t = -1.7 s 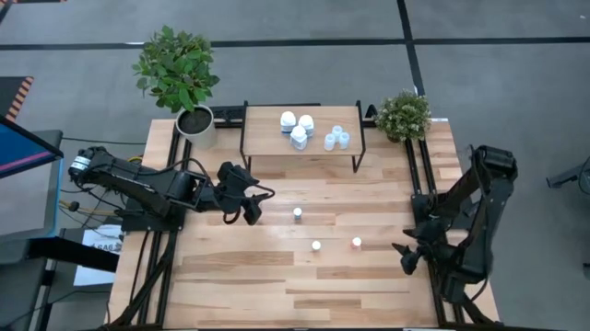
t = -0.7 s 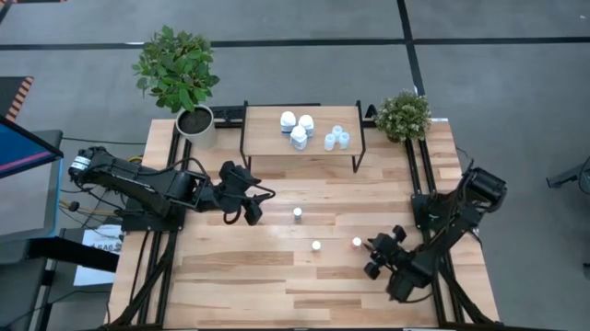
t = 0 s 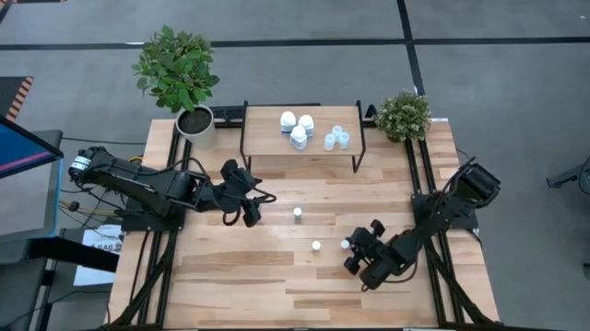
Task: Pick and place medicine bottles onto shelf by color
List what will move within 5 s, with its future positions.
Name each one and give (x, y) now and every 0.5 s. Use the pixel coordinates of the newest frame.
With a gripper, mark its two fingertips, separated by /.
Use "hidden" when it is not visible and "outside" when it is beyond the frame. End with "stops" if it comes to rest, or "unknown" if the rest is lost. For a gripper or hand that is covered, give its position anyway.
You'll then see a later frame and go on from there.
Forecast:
small red bottle with white cap: (345, 246) (337, 251) (328, 252) (320, 241) (304, 225) (301, 221) stops
small yellow bottle with white cap: (316, 247) (316, 247) (315, 246) (309, 240) (304, 236) stops
robot's left gripper: (263, 182)/(269, 195) (263, 181)/(269, 195) (261, 182)/(268, 195) (261, 182)/(267, 195) (260, 182)/(266, 195) (260, 182)/(266, 195) (267, 196)/(271, 212) (291, 193)/(296, 210) (295, 196)/(301, 212) (294, 197)/(299, 212) (295, 204)/(297, 210)
robot's right gripper: (345, 240)/(346, 239) (337, 231)/(338, 230) (337, 263)/(337, 263) (321, 247)/(321, 247) (310, 232)/(310, 232) (306, 216)/(306, 216) (319, 189)/(319, 189) (366, 159)/(366, 159) (389, 149)/(389, 148) (393, 149)/(393, 148) (393, 151)/(393, 151)

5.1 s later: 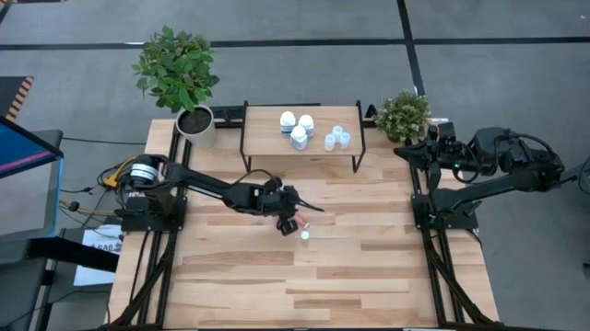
robot's left gripper: (295, 205)/(297, 208) (274, 150)/(276, 153) (256, 115)/(260, 117) (263, 119)/(266, 121) (263, 118)/(268, 121) (265, 120)/(269, 124) (263, 117)/(273, 126) (262, 102)/(275, 112) (291, 177)/(292, 191) (293, 200)/(293, 217) (304, 222)/(301, 239)

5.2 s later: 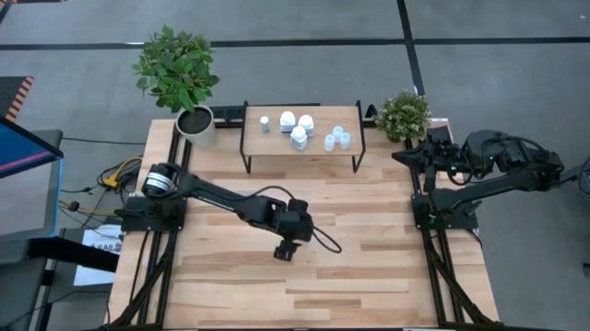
robot's left gripper: (305, 227)/(301, 243) (305, 227)/(301, 242) (309, 228)/(305, 243) (304, 231)/(303, 236) (276, 174)/(277, 179) (263, 137)/(265, 142) (259, 131)/(260, 136) (256, 128)/(258, 133) (260, 128)/(261, 133) (258, 127)/(260, 135) (258, 115)/(263, 128)

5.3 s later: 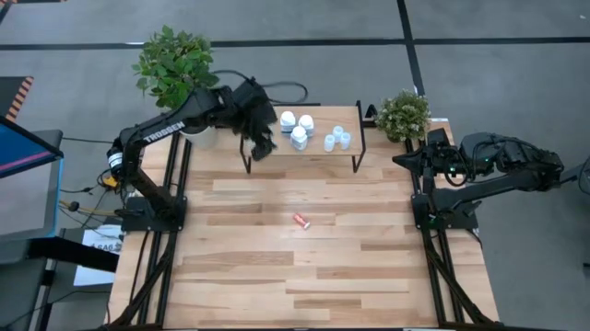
small red bottle with white cap: (301, 221) (301, 221) (301, 221) hidden hidden hidden hidden hidden (268, 146) (270, 145) (273, 143)
robot's left gripper: (271, 133)/(275, 145) (297, 183)/(295, 197) (312, 209)/(306, 225) (308, 218)/(301, 232) (306, 219)/(299, 232) (301, 225)/(299, 230) (306, 198)/(307, 202) (278, 152)/(279, 156) (272, 148)/(275, 151) (275, 140)/(278, 142) (273, 138)/(276, 140)

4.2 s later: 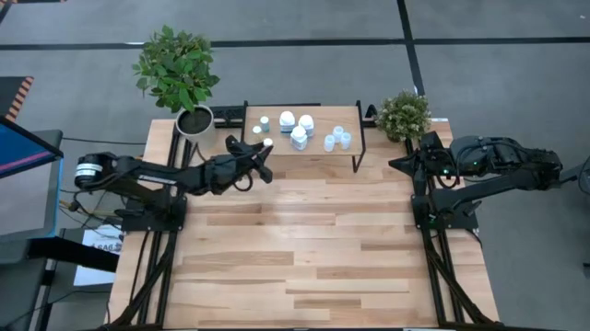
robot's left gripper: (269, 143)/(272, 145) (275, 140)/(278, 142) (274, 138)/(277, 140) (271, 135)/(278, 142) (271, 134)/(279, 141) (272, 132)/(281, 140) (249, 144)/(255, 155) (241, 165)/(244, 176) (239, 178)/(241, 188) (231, 183)/(231, 195) (225, 180)/(225, 192)
robot's right gripper: (387, 164)/(387, 164) (387, 164)/(387, 164) (387, 164)/(387, 164) (387, 164)/(387, 164) (387, 164)/(387, 164) (387, 164)/(387, 164) (387, 164)/(387, 164) (385, 165)/(385, 165) (380, 187)/(380, 186) (382, 200)/(382, 199) (382, 204)/(382, 204)

